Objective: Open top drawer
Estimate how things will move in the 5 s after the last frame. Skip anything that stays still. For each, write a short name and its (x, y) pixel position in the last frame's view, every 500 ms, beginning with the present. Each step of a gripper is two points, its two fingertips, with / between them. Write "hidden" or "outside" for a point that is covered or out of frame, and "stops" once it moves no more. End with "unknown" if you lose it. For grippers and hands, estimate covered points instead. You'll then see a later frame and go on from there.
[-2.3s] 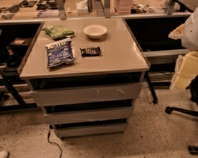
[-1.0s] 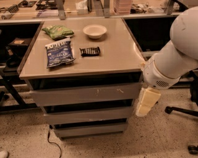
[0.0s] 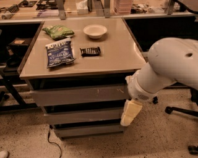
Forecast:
gray top drawer: (86, 90) (86, 90) (86, 90) (86, 90) (86, 90) (86, 90) (86, 91) (86, 93) (87, 96) (87, 99) (87, 100)
robot gripper with yellow fingers: (127, 78)/(124, 124) (119, 79)/(116, 122) (111, 81)/(109, 120) (106, 82)/(104, 119) (103, 83)/(102, 118) (102, 84)/(102, 118) (103, 85)/(102, 120) (104, 87)/(103, 123) (106, 91)/(105, 128) (108, 95)/(107, 133) (108, 98)/(107, 138)

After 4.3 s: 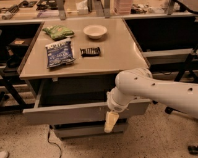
gray top drawer: (87, 99) (87, 100) (87, 101) (87, 103) (87, 105) (87, 107) (87, 109) (87, 110) stops
robot gripper with yellow fingers: (108, 94)/(107, 131) (108, 97)/(107, 136) (109, 100)/(108, 139) (111, 103)/(110, 143) (115, 107)/(114, 148) (121, 111)/(119, 157) (124, 114)/(122, 157) (125, 116)/(123, 157) (123, 115)/(121, 157) (123, 114)/(121, 157) (125, 116)/(123, 157)

